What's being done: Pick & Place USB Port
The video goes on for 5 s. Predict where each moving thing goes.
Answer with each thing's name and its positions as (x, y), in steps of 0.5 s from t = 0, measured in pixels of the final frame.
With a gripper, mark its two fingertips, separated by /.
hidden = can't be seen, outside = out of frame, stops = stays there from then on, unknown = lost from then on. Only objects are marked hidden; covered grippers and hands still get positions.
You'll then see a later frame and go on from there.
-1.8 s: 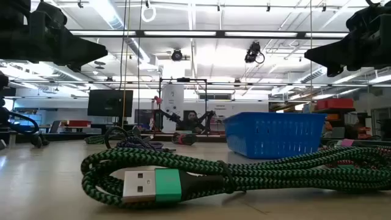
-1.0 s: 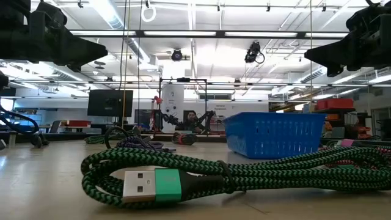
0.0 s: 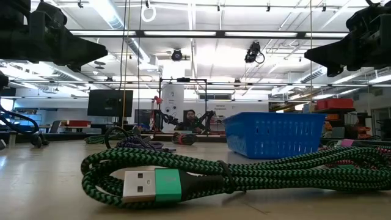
robot's right gripper: (306, 55)/(305, 56) (306, 55)/(305, 56) (306, 52)/(304, 54) (314, 44)/(311, 49) (317, 27)/(313, 32) (309, 8)/(307, 13) (293, 60)/(295, 61) (295, 101)/(297, 100) (299, 125)/(303, 124) (298, 139)/(309, 135) (295, 148)/(306, 144)

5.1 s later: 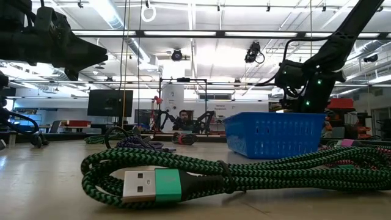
purple braided USB cable: hidden hidden (272, 101) (261, 87) (256, 81) (261, 89) (263, 98) (260, 111) (257, 114) (260, 131) (260, 131)
robot's right gripper: (297, 148)/(305, 145) (296, 144)/(297, 144) (271, 87)/(271, 88) (270, 71)/(270, 72) (256, 77)/(257, 78) (260, 90)/(261, 90) (264, 96)/(265, 96) (262, 110)/(262, 111) (261, 112)/(264, 115) (250, 102)/(257, 106) (247, 101)/(254, 101)

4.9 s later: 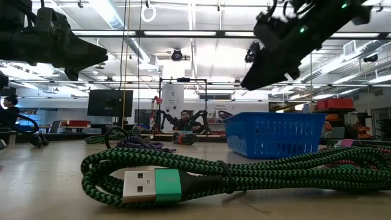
short black cable: hidden hidden hidden hidden hidden hidden hidden hidden (238, 92) (222, 53) (207, 13)
robot's left gripper: (108, 60)/(106, 55) (108, 60)/(106, 55) (108, 60)/(106, 55) (108, 60)/(106, 55) (108, 61)/(106, 55) (108, 60)/(106, 55) (108, 61)/(106, 55) (108, 58)/(107, 53) (108, 54)/(107, 49) (104, 31)/(99, 23) (134, 7)/outside
robot's right gripper: (242, 90)/(249, 92) (253, 115)/(260, 115) (242, 118)/(253, 119) (241, 128)/(246, 125) (244, 130)/(247, 126) (244, 142)/(246, 137) (245, 147)/(248, 143) (244, 142)/(244, 142) (229, 82)/(229, 82) outside outside

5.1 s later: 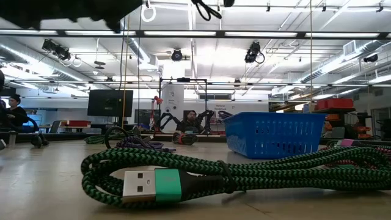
short black cable: (203, 5) (206, 3) (209, 1) (209, 1) (203, 4) (192, 9) hidden hidden hidden hidden hidden
robot's left gripper: (145, 0)/outside outside outside outside outside outside outside outside outside stops
robot's right gripper: outside outside outside outside outside outside outside outside (200, 3)/(205, 9) (200, 7)/(205, 13) (201, 12)/(206, 18)

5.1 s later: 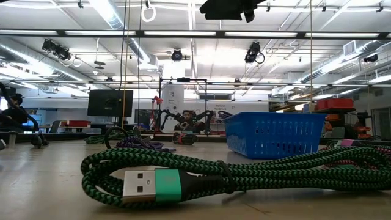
robot's left gripper: outside outside outside (0, 160)/outside outside outside outside outside outside outside (20, 68)/(13, 72)

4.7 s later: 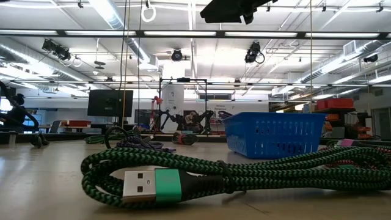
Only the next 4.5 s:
dark bundled cable: (39, 141) (39, 141) (39, 141) (38, 141) (38, 141) (35, 142) (31, 142) (44, 115) hidden hidden
robot's left gripper: outside (31, 85)/(26, 90) (44, 125)/(37, 128) (33, 132)/(25, 135) (36, 134)/(28, 136) (41, 144)/(33, 146) (36, 149)/(34, 149) (73, 112)/(72, 112) outside outside

